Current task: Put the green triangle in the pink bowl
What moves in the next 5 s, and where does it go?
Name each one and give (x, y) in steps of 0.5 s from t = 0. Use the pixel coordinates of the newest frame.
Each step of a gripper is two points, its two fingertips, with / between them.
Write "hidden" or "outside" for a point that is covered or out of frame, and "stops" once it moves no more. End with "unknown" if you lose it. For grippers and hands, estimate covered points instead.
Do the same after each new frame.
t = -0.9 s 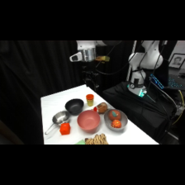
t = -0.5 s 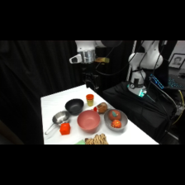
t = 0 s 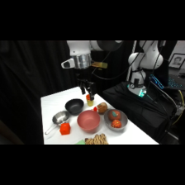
gripper: (84, 93)/(92, 99) (76, 102)/(83, 112) (71, 117)/(77, 131) (73, 131)/(78, 148) (75, 138)/(80, 155) (77, 141)/(81, 157) (78, 144)/(82, 157) (79, 149)/(80, 154) (79, 151)/(80, 154) (80, 147)/(81, 150) (85, 130)/(86, 133)

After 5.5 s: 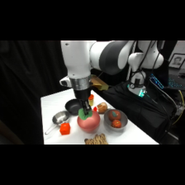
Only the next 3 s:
green triangular block: (85, 114) (86, 111) (86, 109) (87, 114) (88, 117) (89, 121) (90, 123)
gripper: (85, 112)/(86, 114) (86, 105)/(87, 106) (87, 108)/(87, 109) (87, 113)/(88, 114) (87, 113)/(89, 118) (85, 110)/(89, 119) (85, 105)/(89, 113)

